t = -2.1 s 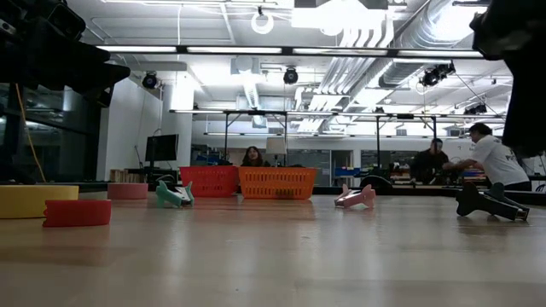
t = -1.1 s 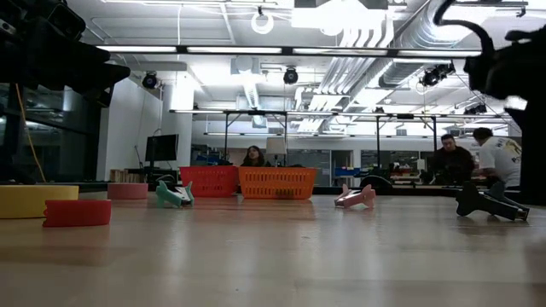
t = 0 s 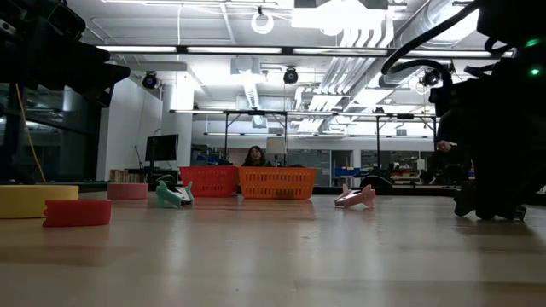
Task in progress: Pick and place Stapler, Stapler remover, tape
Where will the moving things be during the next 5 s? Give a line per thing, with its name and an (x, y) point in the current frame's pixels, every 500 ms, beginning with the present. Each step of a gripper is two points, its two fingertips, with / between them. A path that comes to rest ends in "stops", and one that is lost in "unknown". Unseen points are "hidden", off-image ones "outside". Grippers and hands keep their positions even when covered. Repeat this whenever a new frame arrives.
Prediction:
black staple remover: (489, 202) (485, 201) (481, 197) (435, 174) (383, 116) (340, 79) (294, 50) (256, 82) (227, 88) (223, 104) (226, 125)
robot's left gripper: (126, 73)/(106, 58) (126, 73)/(107, 58) (126, 73)/(107, 58) (126, 73)/(107, 58) (126, 73)/(107, 58) (125, 71)/(106, 56) (128, 74)/(110, 58) (143, 78)/(125, 70) (181, 85)/(166, 84) (219, 96)/(207, 100) (219, 96)/(206, 100)
robot's right gripper: (485, 222)/(507, 215) (499, 225)/(509, 219) (489, 211)/(489, 207) (433, 184)/(431, 178) (388, 135)/(386, 130) (347, 95)/(346, 90) (297, 61)/(299, 57) (261, 98)/(264, 95) (222, 98)/(227, 97) (230, 109)/(234, 109) (228, 136)/(232, 134)

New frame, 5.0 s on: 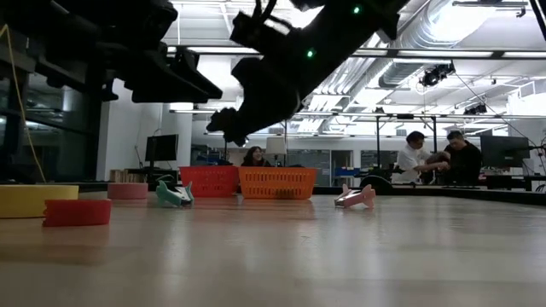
black staple remover: (226, 125) (220, 118) (213, 107) (212, 107) (211, 106) (211, 106) (210, 108) (210, 118) (205, 124) (200, 142) (205, 155)
robot's left gripper: (219, 96)/(206, 100) (218, 104)/(199, 108) (221, 103)/(202, 108) (220, 102)/(204, 105) (218, 102)/(207, 104) (215, 103)/(209, 103) (214, 102)/(208, 102) (215, 114)/(214, 117) (207, 127)/(210, 130) (201, 142)/(204, 143) (210, 155)/(213, 155)
robot's right gripper: (228, 136)/(232, 134) (220, 128)/(225, 127) (212, 118)/(216, 117) (210, 115)/(214, 114) (209, 115)/(214, 114) (210, 115)/(214, 114) (209, 118)/(219, 116) (239, 146)/(253, 142) (258, 157)/(275, 155) (266, 162)/(284, 161) (265, 163)/(284, 162)

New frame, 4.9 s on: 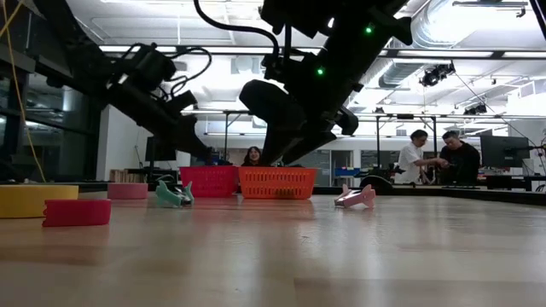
robot's left gripper: (206, 155)/(209, 155) (210, 158)/(215, 159) (210, 157)/(218, 158) (210, 157)/(220, 157) (212, 155)/(221, 155) (215, 143)/(223, 141) (216, 138)/(223, 135) (211, 125)/(215, 120) (214, 123)/(213, 115) (212, 128)/(210, 119) (211, 129)/(208, 120)
robot's right gripper: (265, 163)/(284, 162) (265, 163)/(284, 162) (264, 162)/(284, 162) (264, 162)/(284, 162) (264, 163)/(283, 162) (264, 164)/(283, 164) (264, 164)/(283, 164) (276, 175)/(293, 173) (318, 142)/(309, 137) (339, 161)/(321, 154) (341, 185)/(323, 177)

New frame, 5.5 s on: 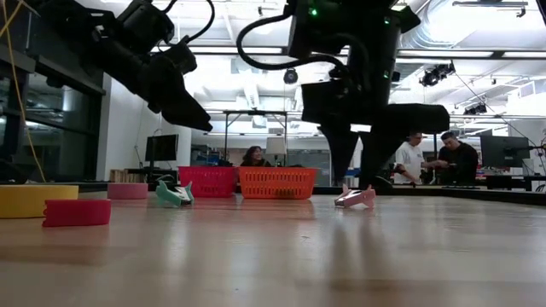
pink staple remover: (356, 197) (357, 197) (357, 198) (358, 198) (360, 198) (348, 191) (318, 158) (281, 111) (245, 64) (226, 27) (222, 21)
robot's left gripper: (211, 129)/(208, 120) (211, 129)/(208, 120) (211, 129)/(208, 121) (211, 130)/(208, 121) (209, 132)/(206, 123) (209, 132)/(206, 123) (209, 132)/(206, 123) (215, 120)/(205, 108) (223, 99)/(207, 84) (235, 52)/(214, 31) (238, 36)/(220, 16)
robot's right gripper: (362, 189)/(341, 182) (374, 189)/(351, 182) (359, 189)/(338, 181) (362, 211)/(340, 204) (361, 212)/(349, 209) (352, 207)/(347, 204) (298, 165)/(297, 162) (258, 95)/(259, 93) (234, 60)/(237, 60) (215, 20)/(219, 22) (208, 4)/(213, 7)

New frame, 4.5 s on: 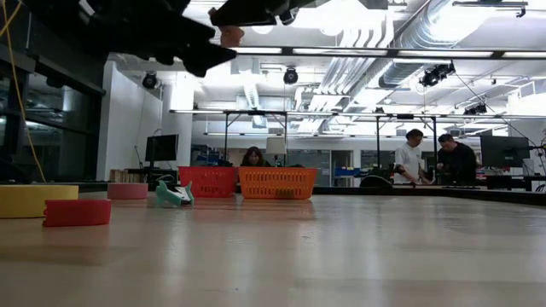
pink staple remover: (226, 27) (222, 21) (220, 17) (219, 15) (220, 18) (224, 38) (215, 77) (202, 117) (203, 145) (208, 163) hidden
robot's left gripper: (235, 52)/(214, 31) (238, 36)/(220, 16) (235, 27)/(225, 16) (233, 24)/(225, 15) (233, 25)/(225, 16) (235, 41)/(229, 35) (221, 99)/(223, 100) (203, 129)/(207, 131) (202, 155)/(207, 154) (207, 172)/(211, 171) (206, 172)/(216, 170)
robot's right gripper: (215, 20)/(219, 22) (208, 4)/(213, 7) (208, 3)/(212, 6) outside/(211, 1) outside/(211, 1) outside (267, 5)/(284, 4) (290, 38)/(307, 35) (305, 80)/(321, 78) (306, 83)/(321, 81) (306, 85)/(321, 84)

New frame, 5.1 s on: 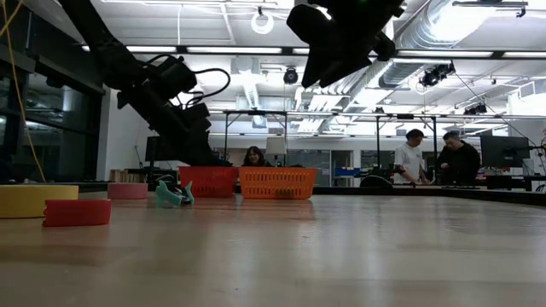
robot's left gripper: (207, 169)/(217, 167) (203, 151)/(207, 145) (206, 150)/(203, 143) (204, 152)/(199, 145) (200, 156)/(193, 148) (199, 156)/(192, 149) (192, 162)/(183, 156) (207, 149)/(187, 150) (204, 142)/(183, 143) (200, 162)/(169, 164) (199, 173)/(163, 176)
robot's right gripper: (305, 86)/(321, 86) (298, 110)/(314, 109) (263, 135)/(283, 133) (254, 154)/(275, 150) (279, 140)/(296, 136) (340, 108)/(352, 100) (368, 98)/(373, 99) (394, 122)/(390, 125) (397, 128)/(388, 128) (405, 132)/(394, 134) (408, 133)/(397, 136)

